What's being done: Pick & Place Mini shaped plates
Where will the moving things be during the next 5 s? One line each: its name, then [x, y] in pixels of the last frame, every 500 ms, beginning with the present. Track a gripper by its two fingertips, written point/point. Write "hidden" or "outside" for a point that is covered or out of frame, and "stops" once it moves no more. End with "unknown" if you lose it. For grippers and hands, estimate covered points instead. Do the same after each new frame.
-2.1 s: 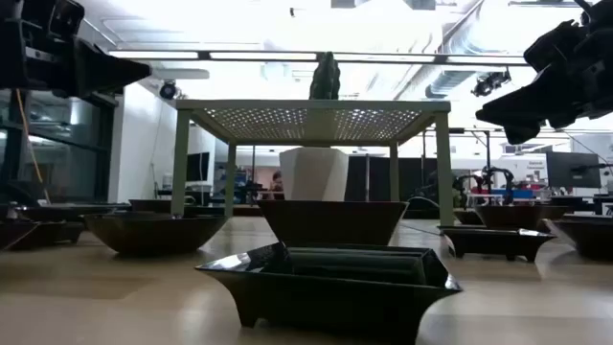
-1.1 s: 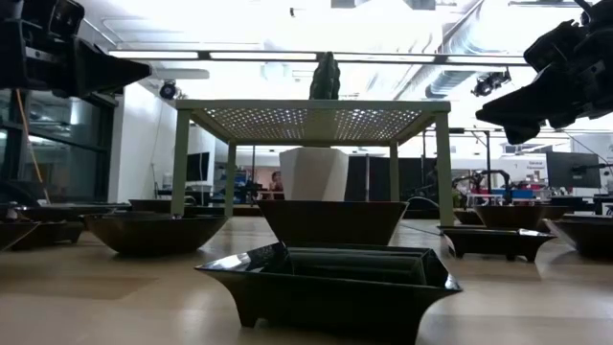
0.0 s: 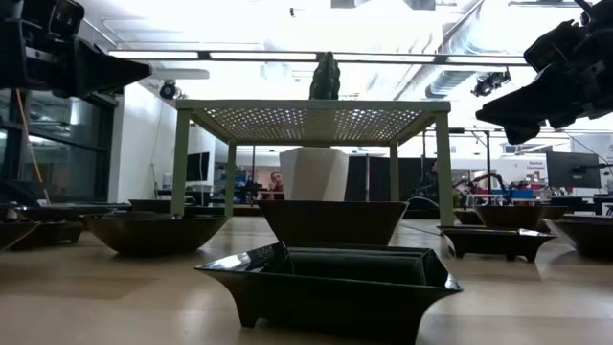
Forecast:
robot's right gripper: [482, 112]/[476, 117] [482, 112]/[476, 117] [482, 112]/[476, 117] [481, 101]/[475, 108] [476, 85]/[475, 93] [472, 120]/[477, 125] [475, 168]/[484, 172] [488, 190]/[499, 193] [490, 203]/[501, 205] [495, 204]/[505, 206] [496, 211]/[507, 213]

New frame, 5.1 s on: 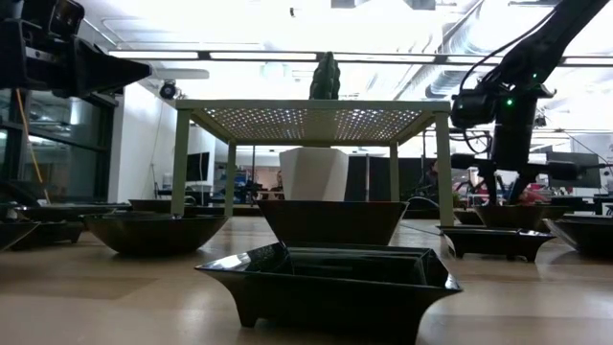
small black rectangular plate: [481, 218] [481, 218] [481, 218] [473, 200] [465, 183] [459, 160] [458, 127] [439, 103] [404, 105] [376, 104] [374, 110]
robot's right gripper: [493, 213]/[504, 215] [487, 219]/[498, 221] [491, 219]/[493, 220] [490, 216]/[491, 216] [482, 190]/[482, 190] [477, 150]/[477, 150] [478, 130]/[478, 130] [455, 110]/[455, 110] [416, 109]/[416, 109] [394, 115]/[394, 115] [393, 119]/[393, 120]

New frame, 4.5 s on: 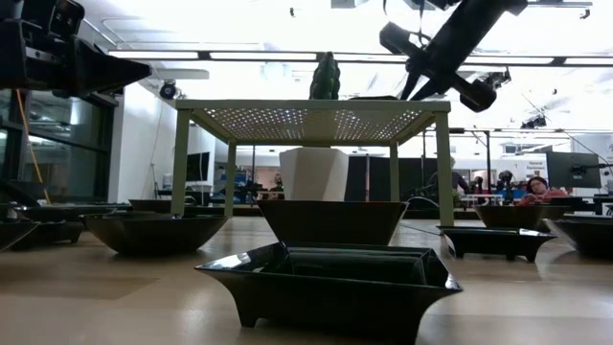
small black rectangular plate: [376, 104] [374, 110] [372, 116] stops
robot's right gripper: [394, 115]/[394, 115] [393, 119]/[393, 120] [390, 113]/[400, 121] [446, 113]/[462, 121] [516, 131]/[533, 132] [550, 175]/[569, 175] [533, 177]/[552, 178] [535, 179]/[538, 183] [543, 184]/[533, 185] [556, 196]/[542, 193] [546, 208]/[535, 203]

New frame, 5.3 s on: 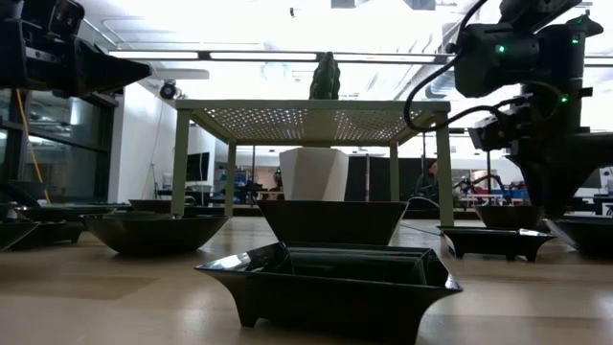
black hexagonal bowl: [510, 218] [510, 218] [510, 218] [510, 218] [512, 218] [526, 217] [541, 183] [551, 176] [517, 122] [457, 74] [373, 64]
robot's right gripper: [550, 217]/[538, 210] [540, 214]/[530, 206] [535, 216]/[525, 210] [532, 225]/[523, 219] [532, 224]/[528, 221] [532, 221]/[532, 221] [528, 178]/[528, 178] [541, 172]/[541, 172] [514, 114]/[514, 114] [452, 65]/[452, 65] [365, 55]/[365, 55]

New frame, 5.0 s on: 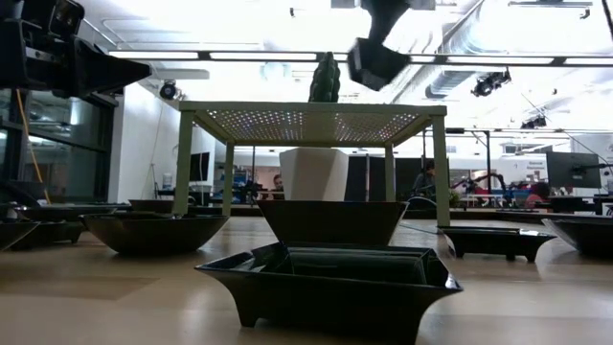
black hexagonal bowl: [377, 64] [319, 65] [306, 86] [308, 91] [310, 95] [312, 100] [313, 107] stops
robot's right gripper: [370, 56]/[370, 56] [304, 57]/[304, 57] [295, 83]/[295, 83] [303, 98]/[303, 98] [313, 100]/[313, 100] [301, 96]/[301, 96] [305, 98]/[305, 97] [308, 84]/[311, 85] [365, 41]/[375, 50] [480, 70]/[492, 81] outside

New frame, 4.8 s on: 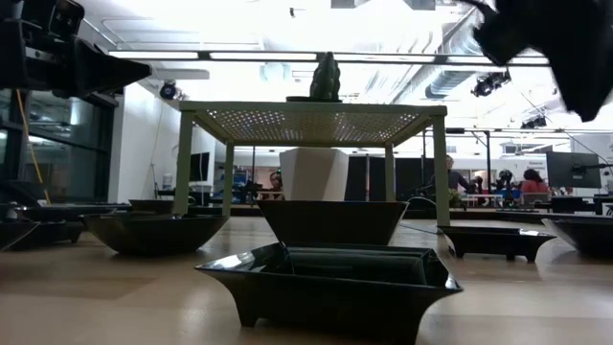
shallow black dish: [600, 225] [600, 225] [600, 225] [600, 225] [600, 225] [600, 225] [600, 225] [600, 225] [600, 225] [602, 221] [600, 211]
robot's right gripper: [578, 115]/[591, 124] outside outside outside outside outside outside outside outside outside outside

